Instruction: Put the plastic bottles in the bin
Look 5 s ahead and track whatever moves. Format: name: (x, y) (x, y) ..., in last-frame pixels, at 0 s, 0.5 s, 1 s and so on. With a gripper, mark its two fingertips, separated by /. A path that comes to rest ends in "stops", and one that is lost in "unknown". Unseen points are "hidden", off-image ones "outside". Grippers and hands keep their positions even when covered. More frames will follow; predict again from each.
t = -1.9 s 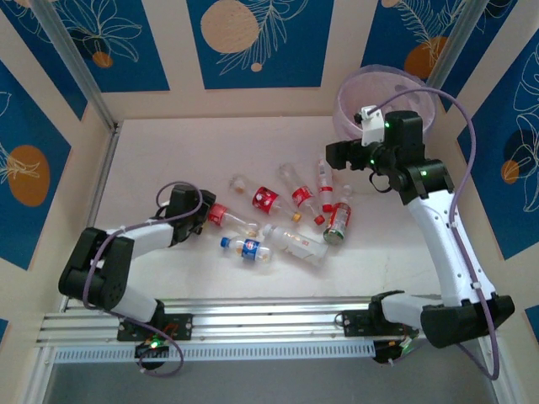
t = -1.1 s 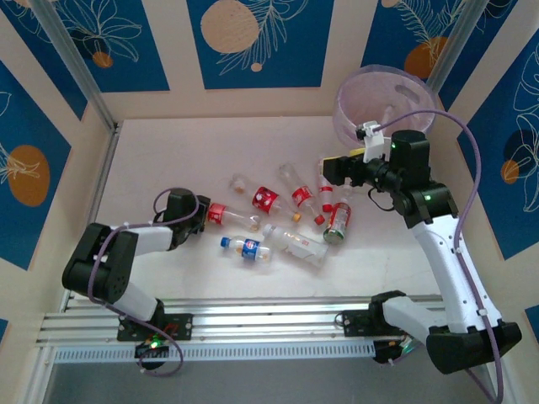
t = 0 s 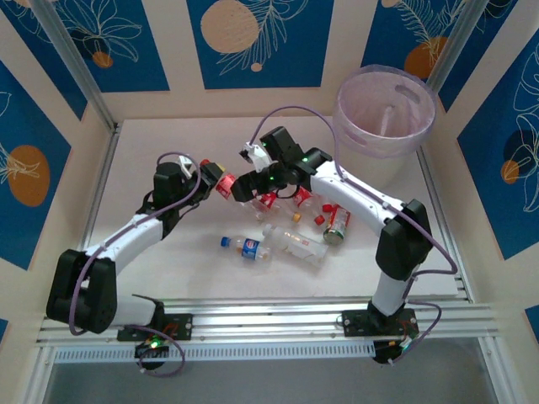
cola bottle with red cap: (232, 192) (234, 191) (233, 191) (262, 141) (345, 79) (370, 78) (378, 93) (381, 105) (378, 112) (374, 118) (373, 120)
robot's left gripper: (217, 179)/(222, 170) (219, 175)/(225, 167) (218, 176)/(228, 161) (201, 177)/(213, 162) (195, 203)/(212, 188) (193, 221)/(211, 206) (194, 221)/(212, 206) (194, 222)/(212, 206) (193, 228)/(212, 212) (207, 221)/(235, 220) (245, 232)/(260, 258)
robot's right gripper: (235, 194)/(253, 185) (229, 197)/(243, 192) (231, 194)/(241, 192) (253, 161)/(264, 158) (340, 72)/(357, 69) (382, 94)/(399, 94) (377, 110)/(395, 111) (377, 102)/(401, 104) (374, 105)/(395, 107) (361, 110)/(384, 112) (355, 143)/(377, 146)

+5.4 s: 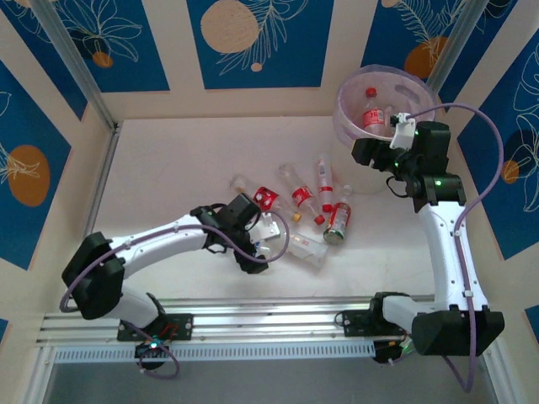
small bottle with blue label: (248, 248) (246, 249) (244, 249) (243, 250) (238, 238) (228, 212) (224, 195) (229, 187) (234, 180) (251, 161) (345, 97)
robot's left gripper: (253, 236)/(263, 263) (257, 239)/(265, 261) (253, 238)/(262, 259) (252, 238)/(259, 253) (246, 231)/(254, 244) (226, 194)/(241, 198) (224, 183)/(233, 175) (231, 170)/(234, 161) (232, 168)/(235, 159) (224, 170)/(229, 155) (210, 190)/(222, 177)
robot's right gripper: (358, 145)/(380, 148) (359, 146)/(381, 149) (359, 148)/(381, 152) (359, 148)/(381, 153) (357, 149)/(379, 153) (309, 164)/(325, 158) (266, 187)/(277, 182) (240, 190)/(252, 186) (227, 188)/(237, 186) (237, 180)/(248, 177) (332, 104)/(351, 100)

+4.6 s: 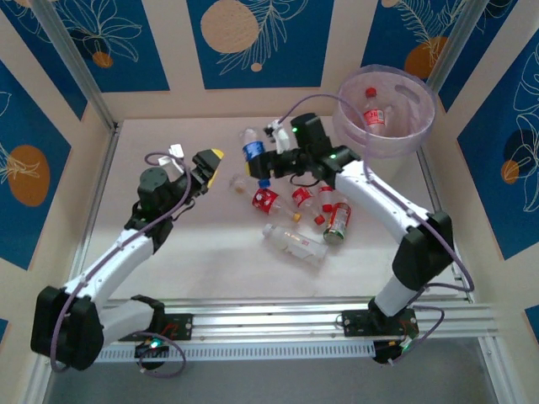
small bottle with blue label: (255, 157) (368, 82) (393, 103) (392, 111) hidden hidden hidden hidden (400, 132) stops
red-label bottle with yellow cap: (264, 199) (264, 199) (264, 199) (264, 199) (264, 199) (264, 199) (263, 199) (263, 196) (266, 183) (269, 176) (271, 178)
robot's left gripper: (215, 168)/(221, 154) (214, 197)/(229, 185) (224, 207)/(241, 197) (231, 212)/(249, 203) (230, 208)/(251, 196) (235, 198)/(253, 181) (241, 199)/(254, 180) (244, 194)/(251, 181) (245, 178)/(251, 167) (256, 163)/(262, 153) (259, 164)/(265, 154)
robot's right gripper: (248, 169)/(260, 165) (355, 96)/(376, 94) (383, 112)/(401, 112) (381, 122)/(403, 123) (379, 115)/(407, 117) (361, 111)/(393, 111) (348, 137)/(380, 136) (343, 150)/(372, 150) (307, 164)/(334, 158) (275, 184)/(297, 178) (265, 184)/(280, 183)

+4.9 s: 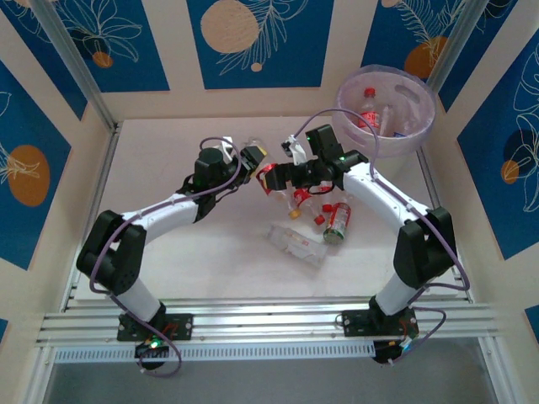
red-label bottle with yellow cap: (271, 178) (269, 178) (293, 132) (365, 89) (385, 86) (376, 103) (376, 110) (378, 114) (379, 116) (384, 120) (390, 123)
robot's left gripper: (259, 163)/(265, 154) (257, 167)/(265, 153) (230, 176)/(240, 161) (221, 200)/(233, 186) (221, 205)/(233, 190) (221, 206)/(233, 191) (221, 207)/(234, 192) (219, 209)/(232, 195) (217, 214)/(232, 200) stops
robot's right gripper: (265, 184)/(281, 182) (266, 184)/(278, 183) (289, 140)/(303, 137) (376, 76)/(395, 78) (374, 93)/(391, 95) (365, 111)/(390, 113) (375, 89)/(398, 91) (372, 100)/(390, 102) (364, 99)/(391, 101) (351, 96)/(383, 94) (292, 200)/(316, 185)

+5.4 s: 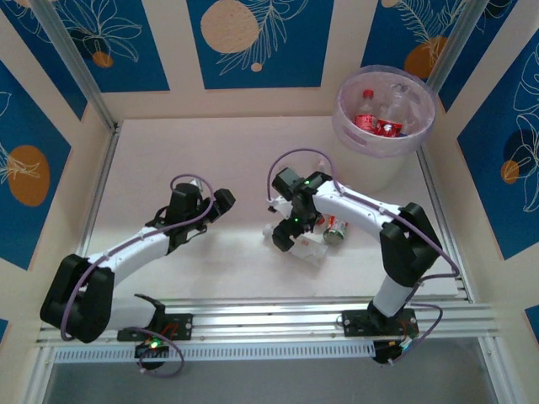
clear bottle with white cap: (296, 245) (296, 245) (297, 229) (312, 157) (364, 96) (388, 82) (379, 101) (367, 114) (362, 120) stops
robot's right gripper: (285, 245)/(304, 226) (282, 252)/(300, 236) (283, 243)/(296, 231) (296, 147)/(315, 134) (363, 65)/(392, 60) (384, 70)/(408, 72) (371, 94)/(392, 97) (363, 102)/(389, 106) (374, 84)/(401, 85) (335, 111)/(359, 107) (290, 166)/(312, 158)

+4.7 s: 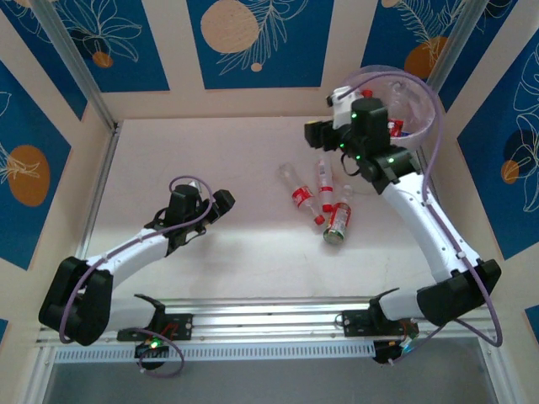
cola bottle with red cap: (301, 193) (301, 193) (301, 193) (299, 193) (297, 174) (311, 123) (386, 62) (384, 81) (382, 100) (381, 109) (381, 110)
robot's right gripper: (312, 125)/(335, 118) (291, 177)/(313, 169) (280, 178)/(302, 169) (280, 185)/(298, 177) (281, 178)/(295, 172) (300, 100)/(317, 95) (385, 46)/(407, 46) (382, 60)/(402, 60) (382, 79)/(401, 78) (370, 94)/(392, 93) (371, 80)/(399, 79)

